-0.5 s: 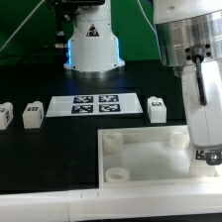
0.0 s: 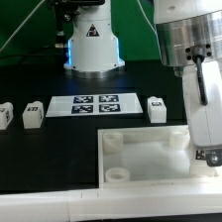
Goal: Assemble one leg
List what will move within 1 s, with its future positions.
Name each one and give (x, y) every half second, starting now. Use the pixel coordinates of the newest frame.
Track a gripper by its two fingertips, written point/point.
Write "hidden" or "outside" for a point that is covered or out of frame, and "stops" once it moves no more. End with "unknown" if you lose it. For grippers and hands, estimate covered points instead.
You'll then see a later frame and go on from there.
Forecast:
robot gripper: (213, 165)/(200, 140) (220, 146)/(201, 110) (220, 147)/(202, 111)

